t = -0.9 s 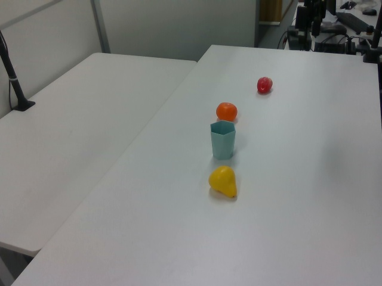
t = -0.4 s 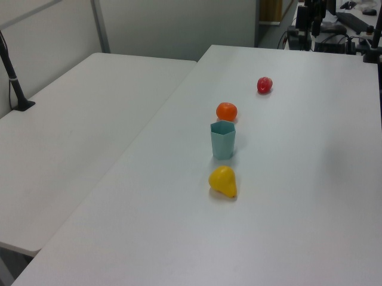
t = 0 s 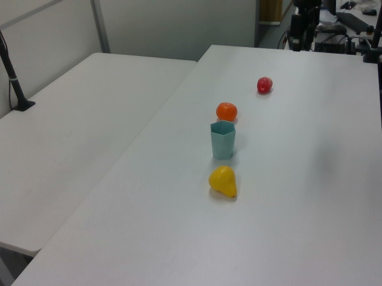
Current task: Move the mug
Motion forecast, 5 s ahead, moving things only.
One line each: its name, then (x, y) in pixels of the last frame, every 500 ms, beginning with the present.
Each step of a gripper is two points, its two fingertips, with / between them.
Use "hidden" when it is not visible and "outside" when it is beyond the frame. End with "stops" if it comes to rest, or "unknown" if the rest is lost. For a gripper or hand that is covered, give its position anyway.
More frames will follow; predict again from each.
teal hexagonal mug: (223, 139) (223, 139) (223, 139) (223, 139) (223, 139) (222, 139) (215, 139) (215, 141) (219, 127) (239, 109) (258, 104)
gripper: (309, 43)/(298, 51) (288, 60)/(284, 70) (264, 76)/(274, 87) (233, 101)/(247, 115) (224, 117)/(239, 130) (227, 124)/(235, 131) (228, 128)/(232, 132) (230, 130)/(234, 134) (238, 119)/(242, 122) (260, 102)/(261, 105) (285, 97)/(284, 100)

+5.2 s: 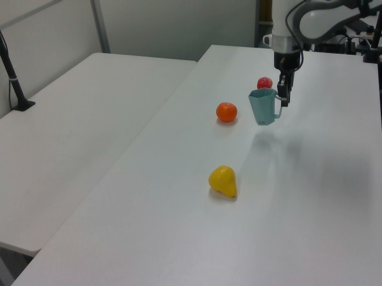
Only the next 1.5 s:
teal hexagonal mug: (264, 106) (269, 110) (274, 113) (276, 114)
gripper: (287, 103)/(285, 106) (291, 108)/(289, 111) (297, 114)/(294, 117) (300, 103)/(291, 114)

